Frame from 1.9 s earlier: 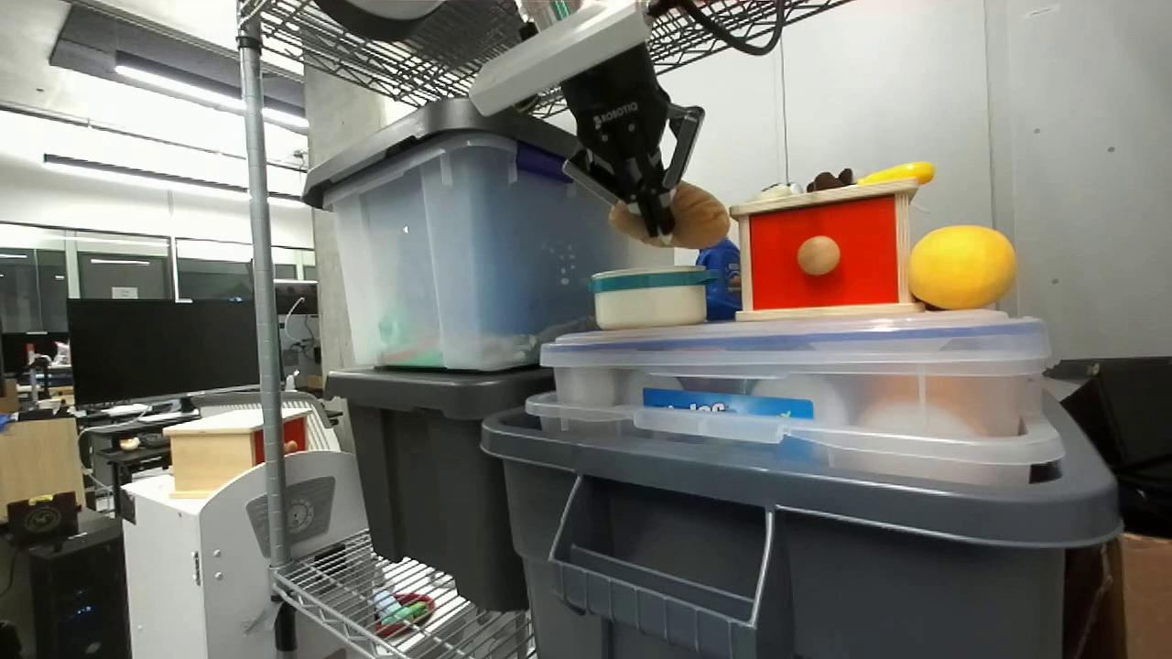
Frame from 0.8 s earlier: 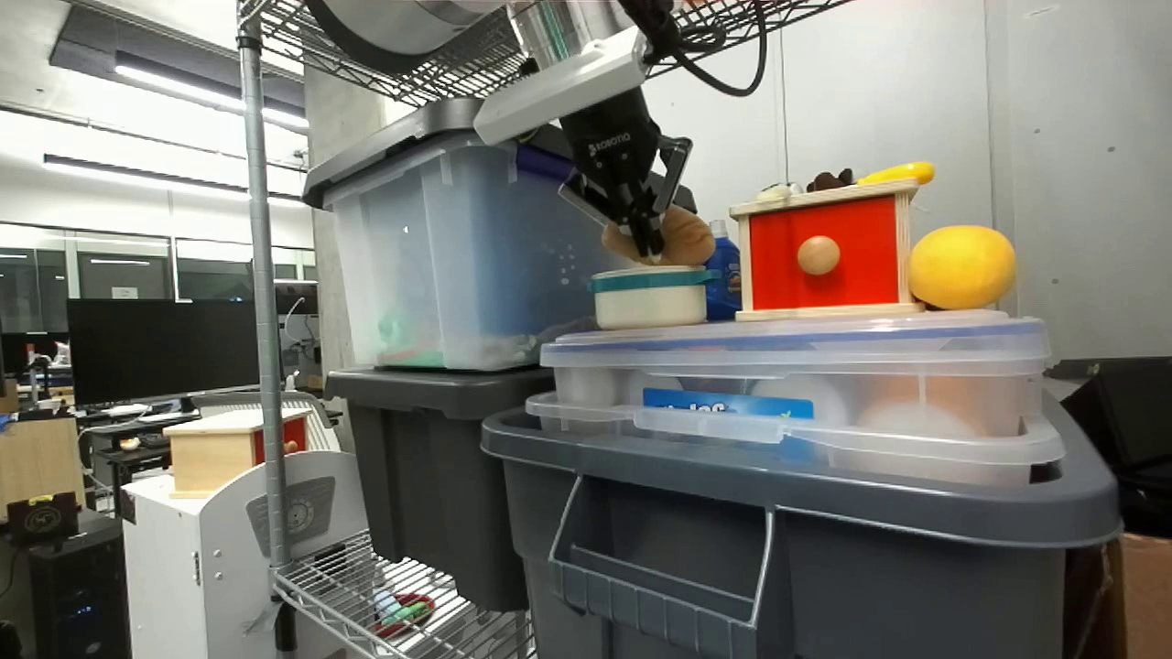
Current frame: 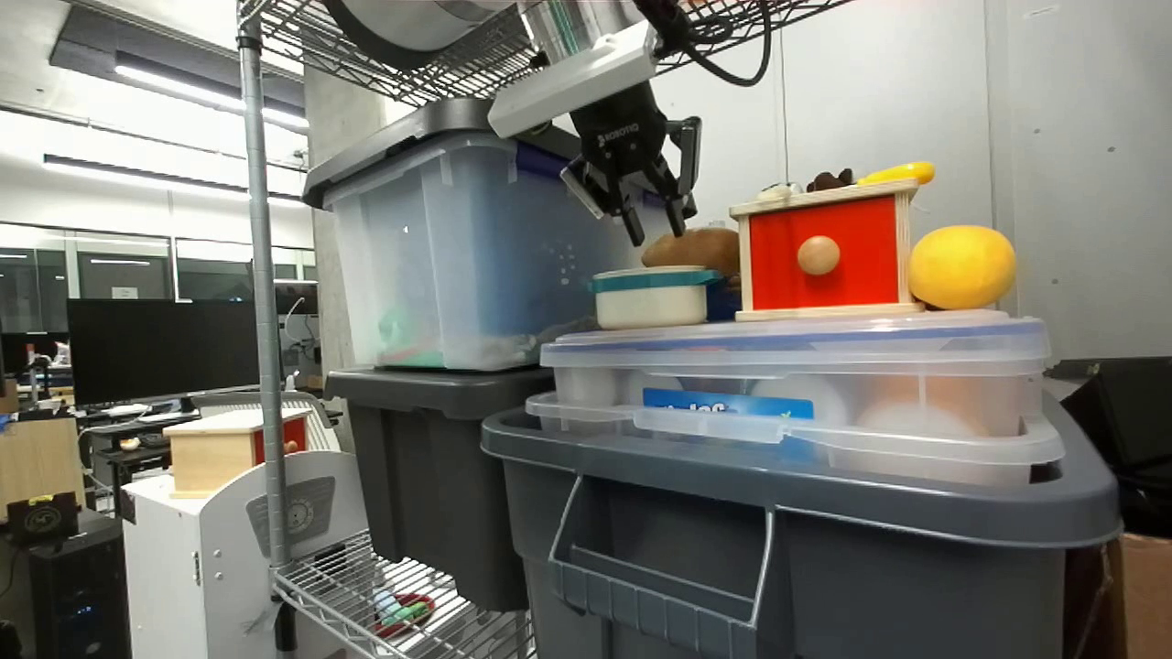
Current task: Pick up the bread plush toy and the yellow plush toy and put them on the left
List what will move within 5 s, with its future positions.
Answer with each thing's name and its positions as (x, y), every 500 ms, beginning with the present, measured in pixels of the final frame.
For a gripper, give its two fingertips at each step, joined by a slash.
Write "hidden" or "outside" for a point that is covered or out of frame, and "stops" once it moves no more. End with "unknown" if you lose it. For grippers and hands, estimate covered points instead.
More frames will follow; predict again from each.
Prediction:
bread plush toy: (694, 254) (696, 276) (698, 298) stops
gripper: (678, 235)/(642, 244) (696, 218)/(620, 238) (697, 212)/(619, 232) (716, 176)/(631, 199) (810, 109)/(698, 148) (932, 87)/(781, 142) (1017, 126)/(841, 176) (1058, 166)/(883, 210) (1077, 211)/(904, 246) (1074, 260)/(913, 286) (1070, 255)/(914, 278)

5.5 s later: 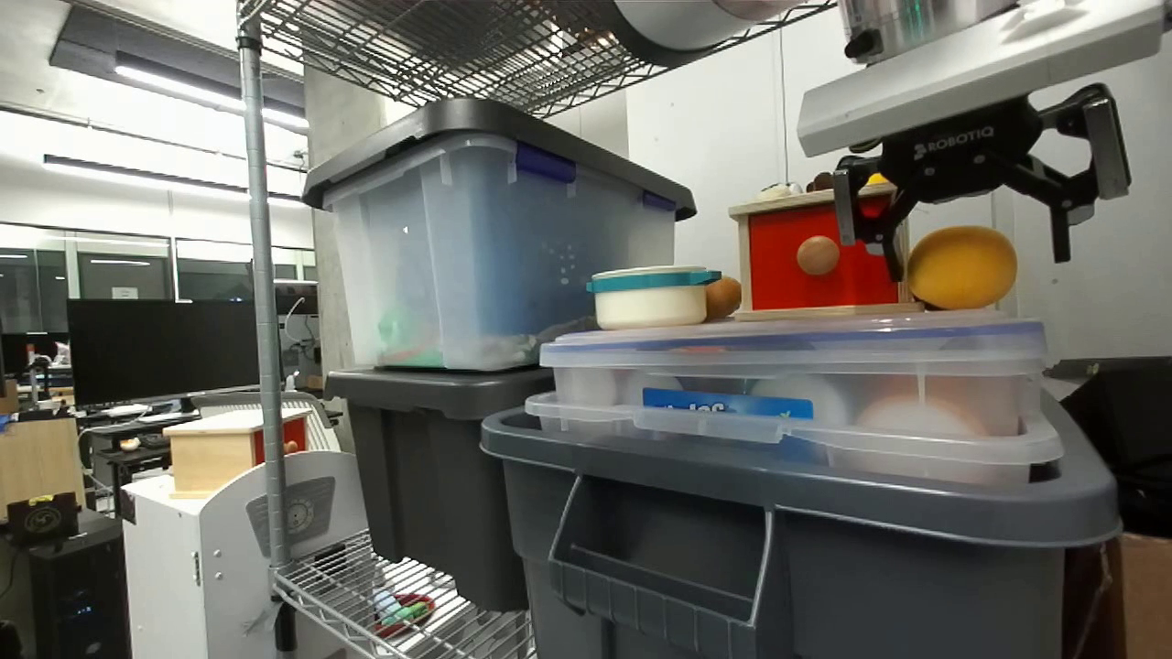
yellow plush toy: (961, 267) (961, 268) (961, 268) (946, 262) (904, 251) (862, 240) (775, 226) (697, 219) (669, 225) (677, 235) (678, 232)
gripper: (1055, 259)/(905, 280) (1026, 272)/(906, 287) (995, 281)/(935, 289) (978, 270)/(947, 275) (950, 257)/(918, 262) (891, 251)/(862, 256) (785, 246)/(760, 251) (694, 225)/(674, 229) (676, 243)/(658, 246) (686, 247)/(668, 250) (692, 244)/(673, 248)

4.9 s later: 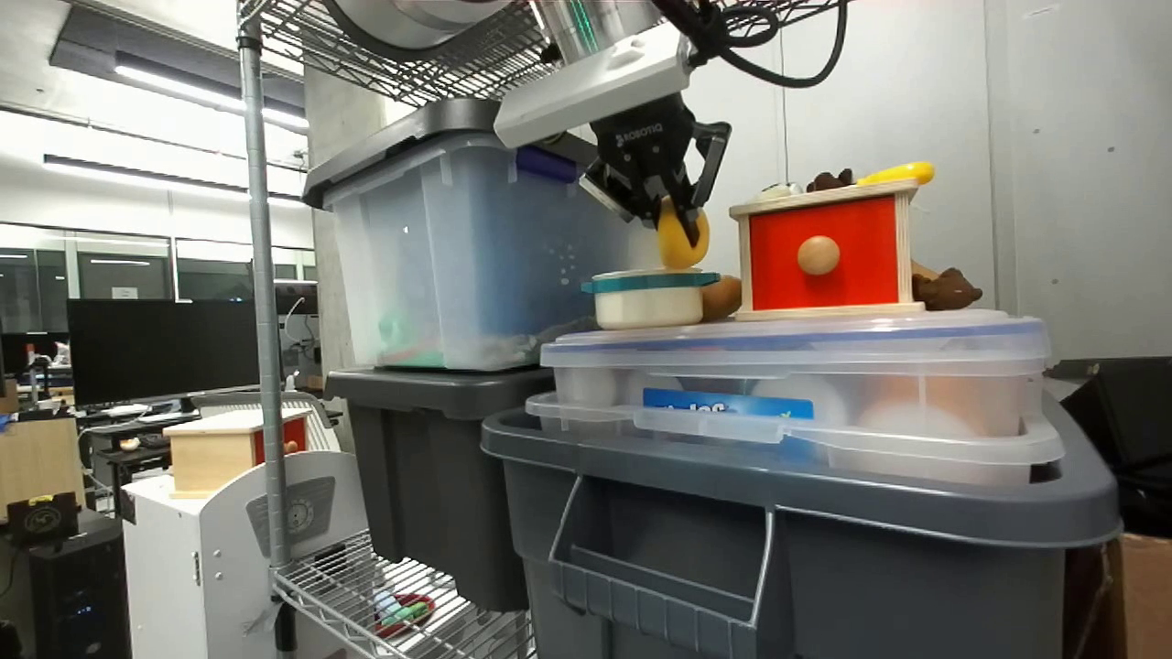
yellow plush toy: (683, 232) (666, 229) (654, 224) (643, 219) (642, 220) (651, 227) (655, 231) (653, 256) (646, 291) stops
gripper: (691, 245)/(672, 248) (677, 243)/(659, 247) (641, 221)/(624, 225) (642, 222)/(625, 226) (652, 236)/(635, 240) (660, 238)/(643, 241) (664, 243)/(648, 247) (681, 236)/(634, 247) (695, 207)/(619, 227) (682, 185)/(604, 207) (689, 201)/(608, 222)

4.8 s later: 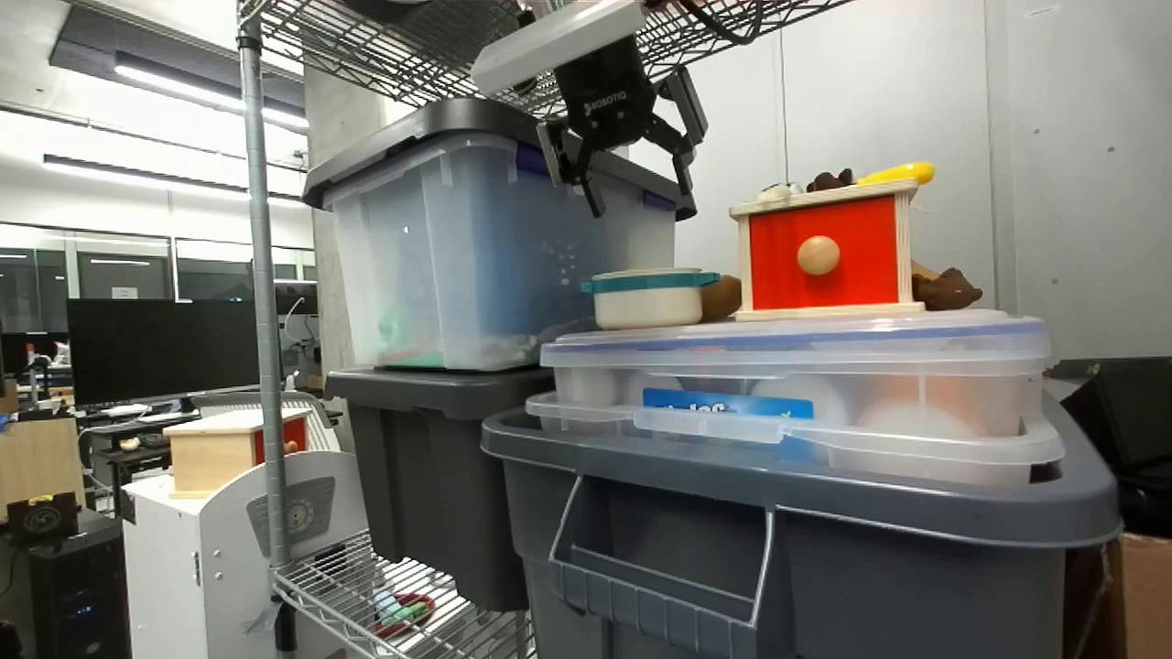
gripper: (684, 194)/(604, 216) (694, 203)/(609, 225) (660, 183)/(567, 209) (613, 129)/(514, 162) (576, 115)/(469, 151) (527, 126)/(412, 167) (482, 177)/(360, 215) (381, 258)/(258, 286) (278, 341)/(169, 358) (275, 369)/(193, 376) (314, 405)/(233, 401)

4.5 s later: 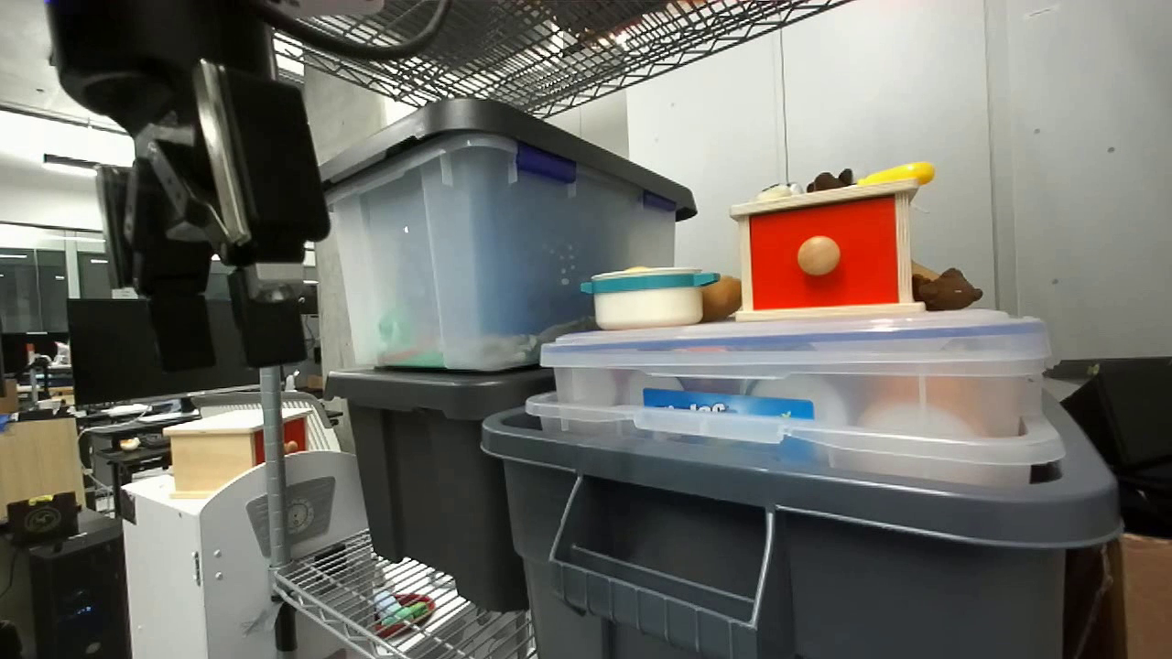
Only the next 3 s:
gripper: (273, 366)/(190, 374) (314, 405)/(233, 401) stops

